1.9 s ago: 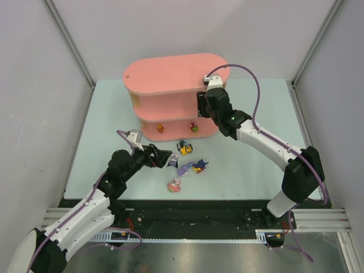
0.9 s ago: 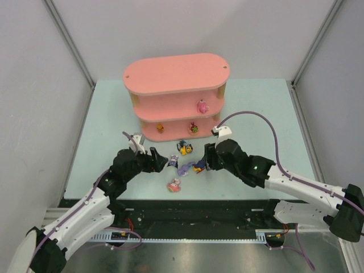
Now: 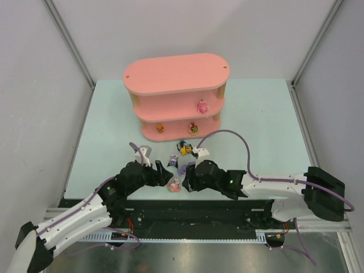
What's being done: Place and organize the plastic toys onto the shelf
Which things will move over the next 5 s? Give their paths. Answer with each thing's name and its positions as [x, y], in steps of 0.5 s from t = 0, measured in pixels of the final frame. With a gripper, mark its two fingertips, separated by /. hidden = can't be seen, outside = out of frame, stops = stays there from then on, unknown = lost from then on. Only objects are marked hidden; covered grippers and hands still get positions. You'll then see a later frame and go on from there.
pink and white toy with flower hat: [175, 185] [174, 185] [175, 184] [178, 182] [180, 181] [180, 181] [179, 181] [179, 181] [179, 181] [179, 179] [180, 174]
robot's left gripper: [159, 172]/[172, 174] [159, 171]/[172, 173] [159, 171]/[172, 173] [159, 172]/[172, 173] [162, 172]/[175, 173] [165, 175]/[176, 176] [165, 175]/[176, 176] [164, 175]/[176, 176] [164, 176]/[176, 176] [171, 174]/[181, 171] [176, 171]/[183, 169]
robot's right gripper: [183, 184]/[191, 181] [174, 190]/[182, 187] [174, 191]/[179, 190] [178, 189]/[178, 189] [184, 176]/[189, 174] [183, 182]/[190, 177] [180, 184]/[188, 177] [180, 184]/[184, 180] [181, 184]/[185, 180] [181, 179]/[185, 175] [181, 179]/[185, 174]

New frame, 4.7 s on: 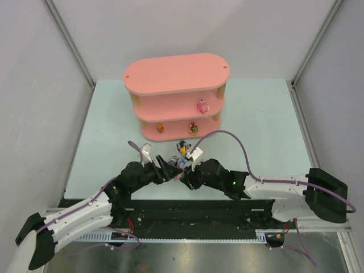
pink and white toy with flower hat: [180, 176] [180, 173] [181, 171] [182, 171] [184, 173] [187, 172] [189, 171] [189, 171] [190, 168] [194, 166] [196, 163]
robot's left gripper: [174, 172]/[182, 169] [177, 170]/[183, 168] [180, 170]/[183, 169] [181, 170]/[184, 170] [182, 172]/[184, 173] [185, 172]/[186, 175] [189, 171]/[190, 174] [188, 170]/[190, 173] [186, 165]/[189, 174] [182, 155]/[192, 157] [185, 159]/[199, 162]
robot's right gripper: [181, 179]/[185, 174] [181, 177]/[185, 173] [181, 175]/[186, 171] [178, 180]/[188, 168] [188, 178]/[194, 166] [190, 184]/[193, 174] [189, 183]/[192, 175] [188, 181]/[190, 177] [190, 178]/[192, 173] [191, 178]/[195, 172] [194, 171]/[198, 165]

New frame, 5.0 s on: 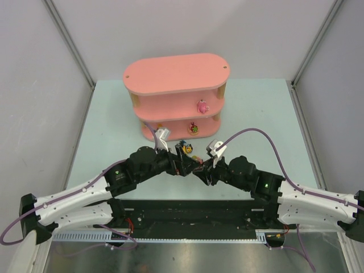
robot's left gripper: [185, 159]/[199, 162] [187, 159]/[202, 162] [192, 159]/[204, 161] [191, 160]/[205, 163] [192, 160]/[206, 163] [195, 159]/[206, 162] [196, 159]/[206, 162] [190, 160]/[201, 162] [166, 144]/[178, 145] [164, 116]/[177, 118] [173, 107]/[186, 109]
robot's right gripper: [194, 171]/[198, 166] [194, 171]/[198, 166] [194, 172]/[198, 166] [196, 170]/[200, 165] [196, 170]/[201, 164] [197, 169]/[202, 164] [197, 169]/[202, 164] [191, 175]/[203, 160] [211, 159]/[226, 146] [213, 158]/[229, 147] [220, 158]/[237, 147]

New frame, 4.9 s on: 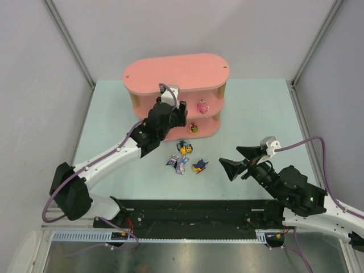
robot's left gripper: [173, 108]/[186, 111] [171, 102]/[185, 104] [170, 102]/[184, 103] [169, 104]/[182, 105] [169, 104]/[183, 105] [169, 104]/[183, 106] [169, 105]/[183, 106] [167, 105]/[184, 106] [166, 104]/[185, 106] [153, 100]/[176, 99] [137, 123]/[158, 121]

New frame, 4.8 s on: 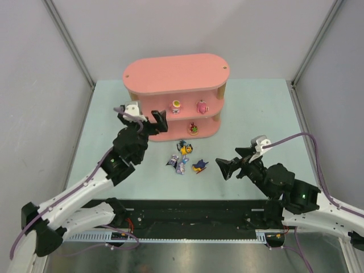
yellow and black toy figure: [185, 148] [185, 148] [185, 148] [185, 148] [185, 148] [184, 147] [180, 147] stops
robot's left gripper: [143, 112]/[164, 111] [139, 144]/[157, 142] [144, 156]/[161, 153] stops
robot's right gripper: [216, 158]/[235, 149] [207, 156]/[226, 152] [195, 157]/[210, 153] [188, 151]/[203, 147] [183, 148]/[198, 144] [181, 148]/[194, 144] [183, 148]/[188, 146] [182, 149]/[187, 146] [179, 150]/[189, 146] [175, 150]/[186, 145] [171, 151]/[183, 145]

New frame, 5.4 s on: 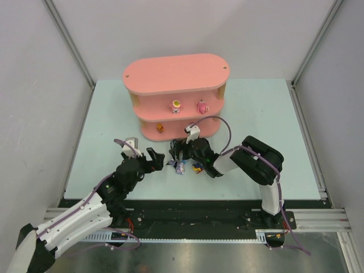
yellow and black toy figure: [177, 146] [178, 147] [179, 149] [180, 153] [187, 167] [193, 183] [194, 186] [194, 186] [194, 186] [194, 186] hidden
robot's left gripper: [146, 156]/[163, 154] [146, 157]/[162, 155] [145, 157]/[162, 155] [144, 158]/[161, 155] [144, 159]/[161, 157] [148, 158]/[165, 158] [151, 159]/[168, 161] [158, 154]/[175, 159] [189, 159]/[203, 174] [195, 173]/[205, 190] [197, 175]/[207, 191]
robot's right gripper: [170, 150]/[184, 144] [172, 148]/[184, 143] [172, 148]/[183, 144] [174, 152]/[186, 146] [179, 170]/[190, 162] [189, 187]/[199, 179] [187, 190]/[201, 179] [197, 167]/[214, 160] [226, 151]/[243, 154] [229, 152]/[246, 156] [230, 152]/[247, 156]

